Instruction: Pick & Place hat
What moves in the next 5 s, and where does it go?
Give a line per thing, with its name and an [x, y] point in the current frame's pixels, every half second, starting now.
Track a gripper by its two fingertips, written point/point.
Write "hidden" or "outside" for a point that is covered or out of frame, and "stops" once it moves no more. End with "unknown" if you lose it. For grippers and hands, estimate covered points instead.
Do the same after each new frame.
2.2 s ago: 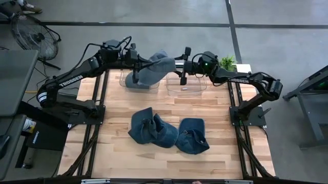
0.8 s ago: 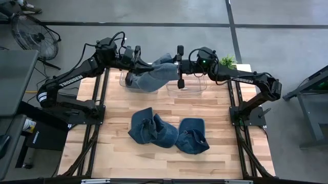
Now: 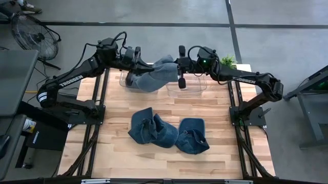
light blue cap: [158, 74] [168, 73] [170, 69] [175, 59] [177, 51] [175, 51] [171, 53] [170, 51] [165, 52] [150, 58] [135, 63]
robot's left gripper: [153, 69]/[153, 69] [154, 61]/[154, 66] [155, 64]/[157, 68] [157, 57]/[159, 55] [165, 56]/[165, 53] [166, 53]/[165, 50] [165, 51]/[165, 51] [165, 51]/[165, 51] [155, 44]/[155, 44] [141, 55]/[141, 55] [128, 60]/[128, 60]
robot's right gripper: [164, 66]/[164, 66] [166, 64]/[166, 64] [169, 59]/[169, 59] [176, 47]/[176, 47] [179, 39]/[179, 39] [176, 43]/[176, 43] [175, 45]/[175, 45] [181, 45]/[184, 39] [198, 49]/[204, 39] [203, 55]/[209, 46] [201, 55]/[207, 46]

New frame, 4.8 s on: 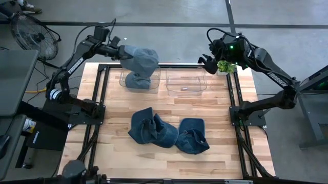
light blue cap: [140, 60] [132, 64] [128, 62] [127, 63] [126, 66] [133, 73] [136, 76] stops
robot's left gripper: [133, 57]/[133, 57] [124, 64]/[124, 64] [120, 59]/[120, 59] [118, 61]/[119, 61] [119, 62]/[119, 62] [129, 70]/[129, 70] [132, 75]/[132, 75] [133, 76]/[133, 76] [131, 79]/[132, 79] [129, 76]/[134, 76] [120, 69]/[127, 70]
robot's right gripper: [202, 55]/[208, 46] [198, 57]/[204, 48] [196, 58]/[201, 49] [196, 57]/[202, 49] [196, 58]/[201, 50] [195, 63]/[200, 55] [187, 64]/[191, 56] [175, 67]/[178, 59] [172, 68]/[175, 59] [172, 68]/[175, 59] [165, 70]/[167, 63]

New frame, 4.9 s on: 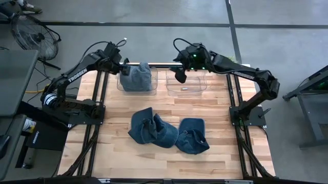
robot's left gripper: [121, 72]/[128, 73] [121, 64]/[128, 67] [121, 60]/[127, 63] [127, 59]/[131, 60] [131, 59]/[134, 59] [136, 57]/[139, 59] [142, 70]/[146, 73] [140, 87]/[144, 91] [140, 104]/[144, 108] [147, 114]/[154, 114] [148, 116]/[156, 117]
robot's right gripper: [169, 69]/[172, 61] [152, 69]/[154, 62] [157, 63]/[158, 63] [165, 55]/[166, 53] [167, 45]/[168, 43] [168, 46]/[169, 41] [170, 54]/[171, 49] [178, 70]/[178, 65] [183, 93]/[183, 87] [190, 108]/[190, 102] [191, 112]/[191, 106]

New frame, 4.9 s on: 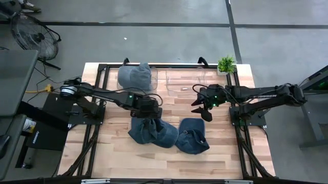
dark teal cap: [143, 127] [143, 127] [142, 127] [146, 118] [161, 89] [177, 66] [183, 64] [180, 69] [182, 69] [183, 70] [183, 72]
robot's left gripper: [149, 116]/[157, 117] [150, 119]/[158, 120] [149, 120]/[150, 120] [152, 110]/[152, 110] [165, 81]/[165, 81] [178, 61]/[178, 61] [183, 58]/[183, 58] [178, 62]/[178, 62] [177, 63]/[177, 63] [181, 64]/[181, 64] [181, 67]/[181, 68]
robot's right gripper: [191, 112]/[191, 106] [191, 112]/[191, 107] [191, 112]/[191, 107] [191, 113]/[191, 107] [194, 105]/[193, 99] [196, 95]/[197, 90] [198, 84]/[200, 81] [200, 82]/[202, 79] [200, 80]/[203, 77] [201, 78]/[204, 75] [201, 77]/[204, 74]

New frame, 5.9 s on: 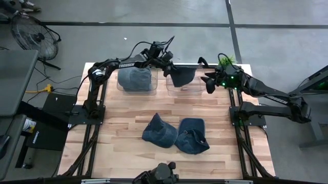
dark teal cap: [183, 75] [184, 77] [184, 79] [184, 79] [184, 79] [185, 76] [193, 76] [190, 79] stops
robot's left gripper: [180, 71]/[180, 73] [179, 75]/[179, 75] [178, 78]/[178, 78] [178, 78]/[178, 78] [179, 75]/[179, 76] [178, 63]/[177, 66] [172, 45]/[174, 49] [172, 43]/[174, 47] [170, 41]/[172, 45] [161, 46]/[163, 50] [156, 68]/[159, 72]
robot's right gripper: [200, 77]/[203, 74] [194, 69]/[197, 64] [193, 65]/[194, 59] [191, 70]/[191, 65] [191, 69]/[191, 69] [193, 64]/[193, 64] [197, 66]/[197, 66] [195, 72]/[195, 72] [195, 75]/[196, 75] [195, 74]/[198, 73] [201, 70]/[205, 66]

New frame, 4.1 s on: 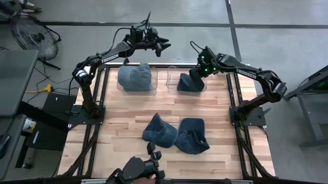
robot's left gripper: [169, 41]/[171, 45] [159, 48]/[161, 52] [156, 74]/[159, 78] [156, 99]/[160, 103] [152, 111]/[157, 115] [152, 115]/[156, 117] [154, 112]/[157, 115] [154, 112]/[157, 114] [155, 115]/[158, 117] [157, 120]/[159, 121] [158, 120]/[158, 120]
robot's right gripper: [194, 75]/[195, 75] [195, 73]/[199, 72] [203, 71]/[207, 67] [211, 80]/[214, 75] [213, 91]/[215, 86] stops

